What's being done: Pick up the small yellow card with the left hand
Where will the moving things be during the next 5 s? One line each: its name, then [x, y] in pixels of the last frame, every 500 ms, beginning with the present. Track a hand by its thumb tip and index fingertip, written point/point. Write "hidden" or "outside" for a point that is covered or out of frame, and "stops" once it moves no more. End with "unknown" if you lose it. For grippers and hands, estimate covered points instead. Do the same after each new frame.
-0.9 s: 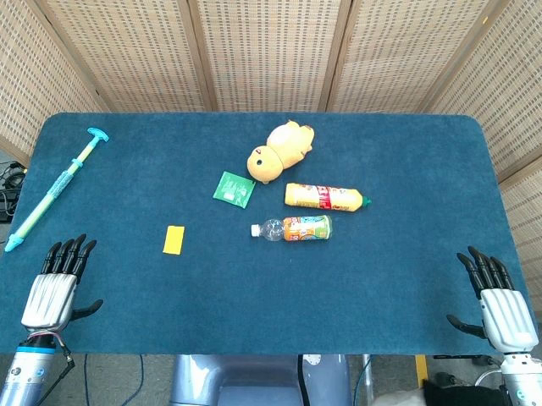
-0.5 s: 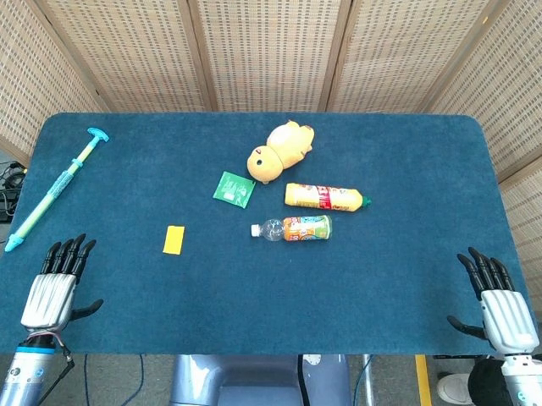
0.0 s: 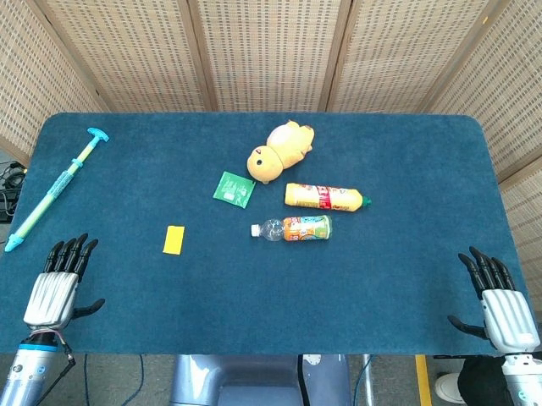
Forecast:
left robot hand: [104, 300]/[97, 240] [113, 294]/[107, 235] [141, 267]/[144, 221] [161, 260]/[166, 216] [170, 255]/[176, 213] [172, 247]/[181, 212] [172, 244]/[182, 214] [167, 254]/[173, 223] [171, 257]/[176, 230] [174, 254]/[178, 234] [175, 252]/[176, 241]

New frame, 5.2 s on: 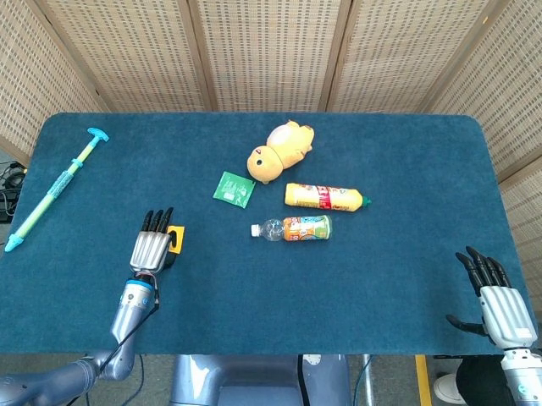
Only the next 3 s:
small yellow card: [174, 239] [174, 238] [174, 237] [174, 236] [175, 235] [171, 217] [182, 211]
left robot hand: [174, 251]/[174, 245] [172, 248]/[174, 245] [171, 245]/[173, 242] [170, 242]/[171, 239] [171, 238]/[172, 235] [165, 213]/[167, 210] [172, 206]/[175, 202]

